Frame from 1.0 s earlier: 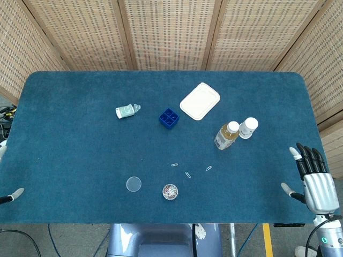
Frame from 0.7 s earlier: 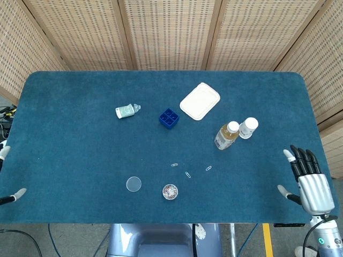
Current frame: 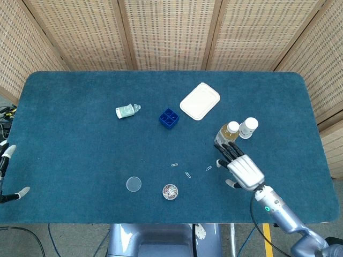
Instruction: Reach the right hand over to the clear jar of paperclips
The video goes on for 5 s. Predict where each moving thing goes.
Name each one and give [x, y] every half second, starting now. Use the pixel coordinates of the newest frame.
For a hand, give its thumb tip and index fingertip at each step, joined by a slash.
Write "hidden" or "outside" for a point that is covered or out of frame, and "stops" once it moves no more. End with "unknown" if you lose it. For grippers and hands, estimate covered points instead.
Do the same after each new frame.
left robot hand: [29, 188]/[14, 146] [29, 186]/[17, 145] [32, 186]/[20, 145] [32, 186]/[21, 145] [33, 186]/[22, 145] stops
right robot hand: [227, 181]/[218, 164] [205, 168]/[199, 160] [207, 170]/[202, 163] [210, 171]/[205, 165] [209, 171]/[207, 166] [207, 172]/[205, 169] [195, 182]/[192, 177] [179, 190]/[175, 186] [167, 192]/[164, 188] [165, 191]/[162, 188] [168, 191]/[162, 186]

